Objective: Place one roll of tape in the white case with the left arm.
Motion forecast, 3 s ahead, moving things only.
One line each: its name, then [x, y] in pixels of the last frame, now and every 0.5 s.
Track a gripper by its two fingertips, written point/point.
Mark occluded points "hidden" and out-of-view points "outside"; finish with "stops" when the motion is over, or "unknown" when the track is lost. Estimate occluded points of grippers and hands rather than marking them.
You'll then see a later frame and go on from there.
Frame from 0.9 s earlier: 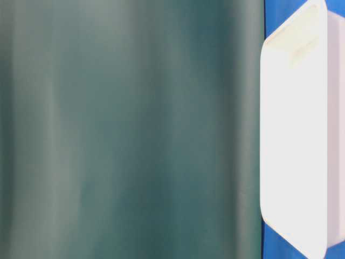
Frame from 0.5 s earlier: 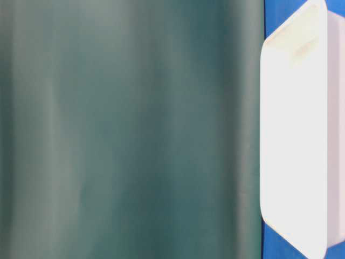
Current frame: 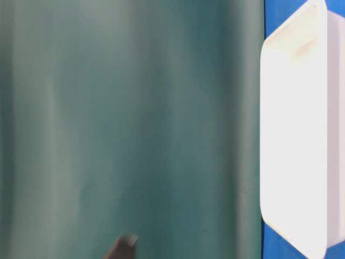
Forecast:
black robot gripper: outside [316, 134]/[344, 149] outside outside outside outside [305, 125]/[312, 127]

